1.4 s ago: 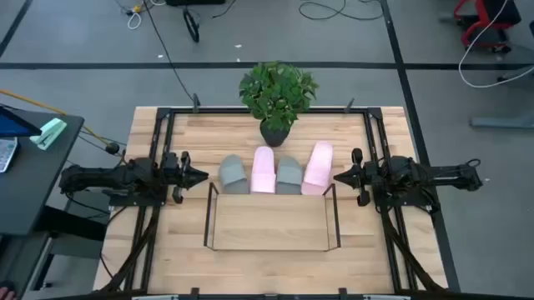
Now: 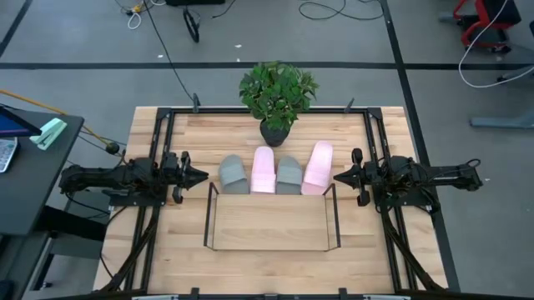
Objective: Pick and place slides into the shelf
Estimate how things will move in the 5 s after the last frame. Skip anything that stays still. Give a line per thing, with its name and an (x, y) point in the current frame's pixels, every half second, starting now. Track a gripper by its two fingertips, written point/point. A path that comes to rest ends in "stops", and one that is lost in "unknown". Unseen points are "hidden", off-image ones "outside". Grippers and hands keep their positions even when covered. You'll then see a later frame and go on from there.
robot's left gripper: (208, 175)/(208, 178) (208, 175)/(208, 178) (208, 175)/(208, 177) (208, 175)/(208, 178) (208, 175)/(208, 178) (208, 175)/(208, 177) (208, 175)/(208, 178) (208, 174)/(208, 177) (190, 140)/(190, 141) (209, 140)/(209, 140) (221, 140)/(222, 142)
robot's right gripper: (333, 178)/(333, 177) (333, 178)/(333, 177) (333, 178)/(333, 177) (333, 178)/(333, 177) (333, 178)/(333, 177) (333, 178)/(333, 177) (333, 176)/(333, 175) (333, 174)/(333, 173) (344, 150)/(344, 149) (357, 138)/(357, 137) (340, 151)/(344, 145)

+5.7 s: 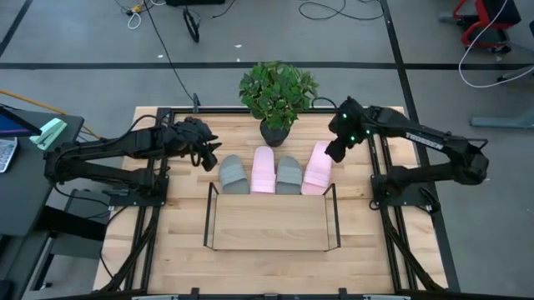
pink slide sandal: (317, 170) (317, 170) (317, 170) (317, 170) (317, 170) (317, 170) (317, 168) (328, 154) (334, 147) (332, 150) (327, 160)
robot's right gripper: (325, 153)/(331, 146) (322, 157)/(327, 151) (320, 162)/(325, 157) (318, 166)/(322, 160) (317, 167)/(321, 162) (317, 173)/(321, 168) (319, 174)/(319, 173) (329, 155)/(329, 155) (337, 145)/(337, 145) (336, 137)/(336, 137) (324, 165)/(324, 165)

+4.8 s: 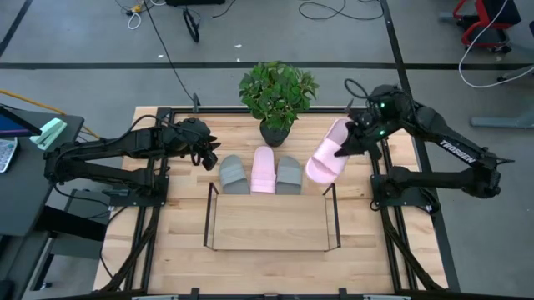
pink slide sandal: (330, 152) (323, 173) (315, 194) (307, 215) stops
robot's right gripper: (333, 155)/(333, 155) (317, 187)/(316, 187) (311, 211)/(311, 211) (308, 223)/(308, 223) (309, 227)/(309, 226) stops

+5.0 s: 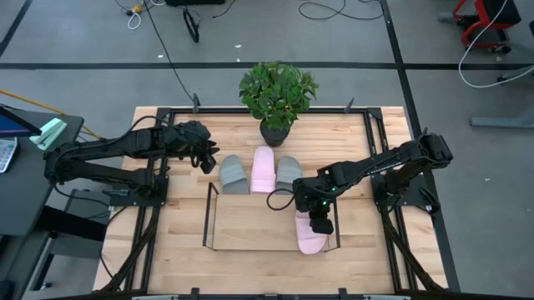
robot's left gripper: (216, 144)/(219, 148) (216, 144)/(219, 148) (216, 144)/(219, 148) (216, 144)/(219, 148) (216, 144)/(219, 148) (216, 144)/(219, 148) (226, 145)/(229, 150) (243, 159)/(245, 165) (254, 160)/(256, 167) (259, 162)/(260, 170) (260, 165)/(261, 173)
robot's right gripper: (311, 226)/(311, 226) (311, 226)/(311, 225) (312, 226)/(311, 222) (314, 227)/(313, 220) (315, 226)/(314, 215) (310, 211)/(309, 198) (299, 193)/(299, 178) (300, 190)/(301, 175) (306, 188)/(308, 173) (325, 160)/(331, 147) (328, 158)/(335, 146)

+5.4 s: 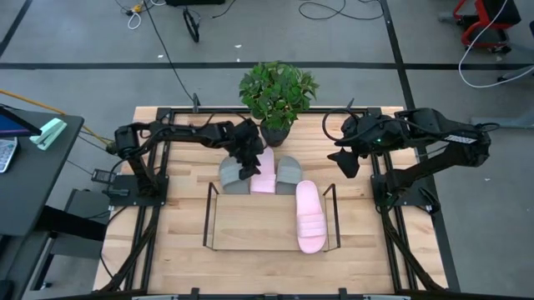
pink slide sandal: (263, 174) (263, 174) (263, 174) (262, 174) (262, 174) (261, 171) (256, 163) (248, 151) (240, 136) (234, 133) (237, 152)
robot's left gripper: (260, 165)/(261, 173) (261, 167)/(261, 175) (260, 173)/(260, 180) (261, 177)/(260, 183) (260, 177)/(260, 177) (258, 174)/(258, 174) (255, 167)/(256, 167) (252, 155)/(252, 155) (239, 135)/(239, 135) (226, 135)/(226, 135) (232, 152)/(232, 153)

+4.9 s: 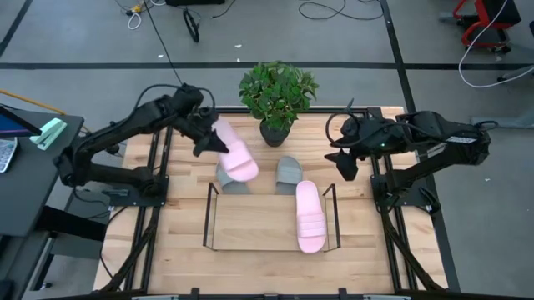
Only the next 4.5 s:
pink slide sandal: (234, 149) (249, 164) (263, 187) (276, 202) (281, 212) (279, 220) stops
robot's left gripper: (228, 150)/(228, 150) (243, 166)/(243, 167) (256, 193)/(256, 193) (272, 207)/(272, 207) (276, 222)/(276, 222) (277, 225)/(276, 225) (278, 224)/(278, 225) stops
robot's right gripper: (325, 157)/(330, 146) (326, 174)/(330, 163) (323, 189)/(327, 177) (328, 203)/(329, 189) (336, 215)/(336, 200) stops

